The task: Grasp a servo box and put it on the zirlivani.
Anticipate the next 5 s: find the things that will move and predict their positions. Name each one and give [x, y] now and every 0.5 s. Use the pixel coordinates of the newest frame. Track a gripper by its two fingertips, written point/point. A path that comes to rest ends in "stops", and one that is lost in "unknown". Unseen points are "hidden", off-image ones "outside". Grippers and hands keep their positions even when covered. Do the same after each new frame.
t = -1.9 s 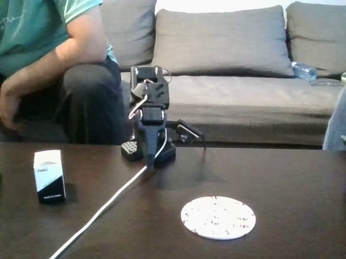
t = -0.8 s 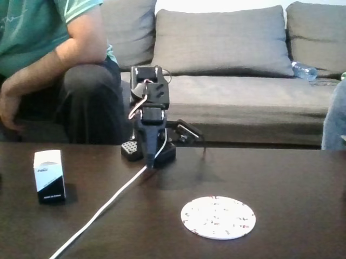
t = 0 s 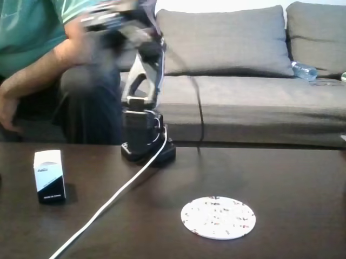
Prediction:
small white and black servo box: [50, 177] [50, 177] [50, 177] [50, 177] [50, 177] [50, 177] [49, 177] [49, 178] [64, 175] [81, 187] [86, 196]
gripper: [102, 84]/[102, 84] [50, 115]/[49, 115] [30, 116]/[15, 113] [26, 113]/[10, 109] [47, 129]/[11, 127] [56, 143]/[18, 144] [59, 149]/[21, 151] [58, 154]/[20, 155] [61, 157]/[24, 159] [70, 151]/[34, 153] [81, 156]/[47, 162]

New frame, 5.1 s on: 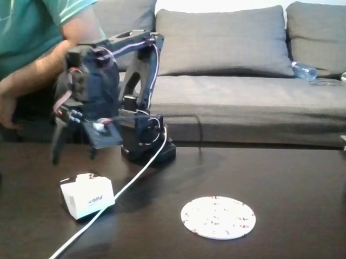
small white and black servo box: [86, 196] [86, 196] [86, 196] [87, 196] [91, 195] [102, 191] stops
gripper: [89, 159]/[56, 167] [90, 162]/[57, 170] [85, 166]/[48, 172] [92, 179]/[57, 186] [91, 188]/[65, 194] [92, 191]/[79, 194] [97, 177]/[76, 188] [116, 161]/[109, 172] [117, 175]/[108, 192] [112, 184]/[101, 204] [111, 190]/[104, 202]

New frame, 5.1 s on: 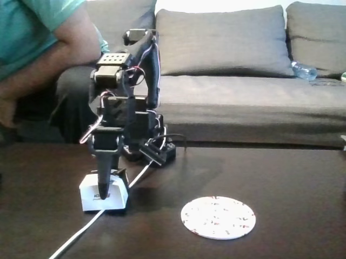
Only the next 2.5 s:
small white and black servo box: [104, 190] [149, 170] [195, 149] [206, 177] [214, 189] [220, 191]
gripper: [112, 188]/[106, 201] [153, 145]/[158, 146] [188, 151]/[203, 154] [203, 175]/[221, 181] [206, 186]/[227, 195] [209, 184]/[239, 193]

